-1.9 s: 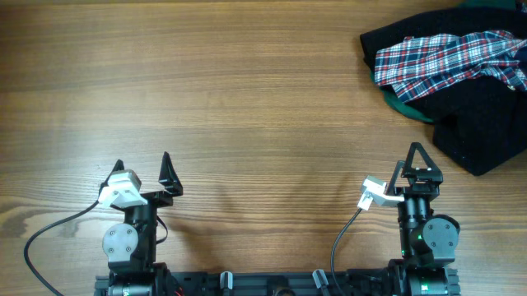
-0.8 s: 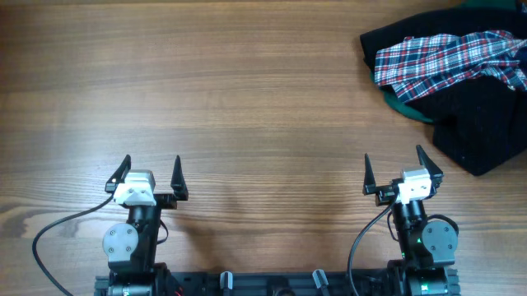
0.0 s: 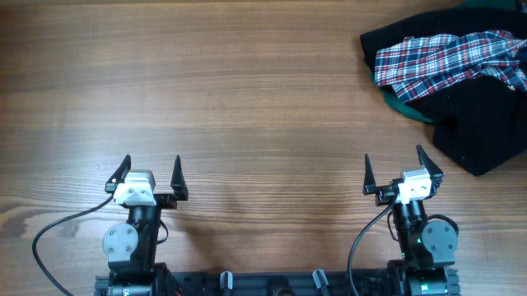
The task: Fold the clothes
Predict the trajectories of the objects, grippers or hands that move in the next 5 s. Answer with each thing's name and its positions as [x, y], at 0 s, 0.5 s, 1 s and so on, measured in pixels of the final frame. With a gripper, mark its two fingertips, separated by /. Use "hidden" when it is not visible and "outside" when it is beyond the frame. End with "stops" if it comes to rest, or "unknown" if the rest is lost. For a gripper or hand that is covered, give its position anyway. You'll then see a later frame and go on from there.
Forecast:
robot's right gripper: [368, 155]/[415, 146] [368, 155]/[415, 146] [368, 155]/[415, 146] [368, 155]/[415, 146] [368, 155]/[415, 146] [368, 155]/[415, 146] [368, 155]/[416, 146] [374, 159]/[407, 142] [389, 156]/[381, 147] [373, 159]/[364, 152] [341, 179]/[352, 153]

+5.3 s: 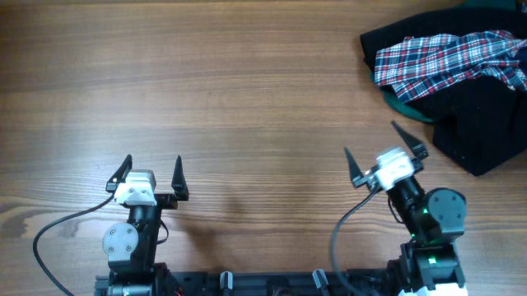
plaid sleeveless dress: [449, 62] [449, 62] [449, 62] [449, 62] [449, 62] [449, 62] [449, 62] [449, 62] [449, 62] [449, 62] [420, 55]
robot's left gripper: [130, 156]/[175, 156] [130, 156]/[175, 156] [140, 158]/[178, 155] [150, 96]/[185, 86] [171, 69]/[207, 64] [240, 55]/[279, 58] [290, 74]/[323, 74] [254, 61]/[288, 60] [247, 65]/[282, 62] [247, 67]/[282, 64] [234, 54]/[271, 50]
robot's right gripper: [349, 146]/[392, 123] [353, 147]/[368, 163] [368, 102]/[405, 119] [389, 67]/[437, 76] [439, 65]/[476, 88] [423, 60]/[459, 79] [424, 48]/[456, 66] [398, 58]/[424, 76] [392, 68]/[413, 84] [407, 63]/[415, 70] [351, 31]/[351, 31]

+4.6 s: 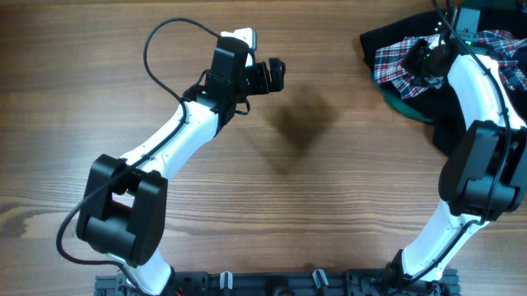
plaid sleeveless dress: [449, 62] [412, 53] [402, 51] [387, 51] [377, 50] [369, 58] [267, 85] [253, 86] [240, 87] [234, 88] [228, 90]
robot's left gripper: [246, 67]/[281, 65] [234, 54]/[271, 50] [227, 62]/[254, 39] [237, 58]/[248, 22] [243, 43]/[245, 27] [224, 28]/[224, 28] [165, 29]/[165, 29] [124, 39]/[124, 38] [103, 45]/[103, 45] [96, 52]/[96, 52] [99, 57]/[99, 56]
robot's right gripper: [409, 66]/[410, 67] [325, 32]/[325, 32] [304, 24]/[305, 24] [282, 24]/[282, 24] [267, 26]/[267, 26] [265, 13]/[298, 28] [323, 36]/[360, 47] [363, 55]/[399, 76] [361, 72]/[396, 89] [356, 79]/[388, 87] [348, 91]/[373, 94]

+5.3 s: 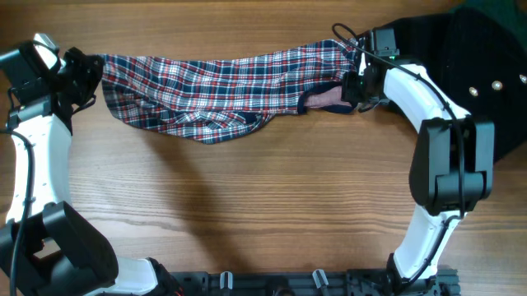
plaid sleeveless dress: [224, 91] [223, 92] [209, 80] [205, 76] [202, 80] [202, 96] [202, 111] [205, 120] [211, 123] stops
robot's left gripper: [100, 60]/[100, 60] [97, 66]/[97, 66] [63, 47]/[64, 46] [5, 33]/[6, 33] outside [10, 97]/[10, 97] [44, 75]/[44, 75] [68, 52]/[90, 31] [94, 74]/[123, 48] [109, 114]/[136, 92] [127, 122]/[147, 108]
robot's right gripper: [345, 93]/[368, 95] [362, 97]/[363, 97] [372, 10]/[372, 11] outside [430, 13]/[431, 14] [415, 51]/[415, 51] [380, 51]/[380, 51] [360, 34]/[370, 39] [339, 55]/[369, 65] [329, 85]/[358, 87] [295, 85]/[325, 86]

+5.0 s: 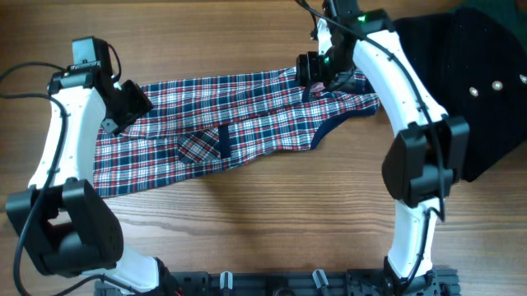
robot's left gripper: [127, 122]/[147, 108] [124, 128]/[137, 118] [125, 131]/[136, 123] [129, 136]/[144, 124] [98, 125]/[108, 104] [115, 120]/[122, 106] [118, 63]/[118, 63] [104, 53]/[104, 53] [108, 59]/[108, 59] [108, 61]/[108, 61] [110, 64]/[110, 64]
robot's right gripper: [295, 85]/[325, 86] [287, 97]/[301, 99] [282, 62]/[282, 62] [286, 48]/[309, 51] [280, 62]/[307, 62] [282, 65]/[307, 64] [303, 58]/[330, 59] [307, 68]/[340, 72] [331, 67]/[361, 76] [344, 76]/[345, 76] [338, 11]/[346, 14]

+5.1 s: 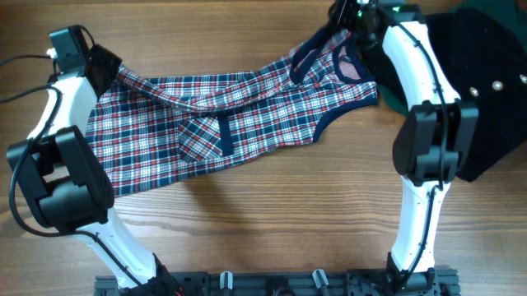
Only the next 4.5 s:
plaid sleeveless dress: [216, 118] [211, 113] [211, 113] [211, 113] [211, 113] [211, 114] [212, 120] [213, 129] stops
robot's left gripper: [109, 65]/[109, 65] [87, 44]/[87, 44] [95, 78]/[120, 52] [124, 109]/[132, 100] [160, 143]/[160, 143] [158, 149]/[158, 149] [151, 151]/[151, 151] [117, 165]/[117, 165] [121, 163]/[121, 163] [112, 128]/[113, 128]
robot's right gripper: [328, 13]/[354, 23] [334, 60]/[368, 71] [322, 77]/[357, 82] [339, 82]/[348, 82] [343, 81]/[343, 81] [340, 98]/[341, 98] [341, 130]/[341, 130] [347, 137]/[347, 138] [347, 115]/[347, 115] [354, 81]/[360, 80]

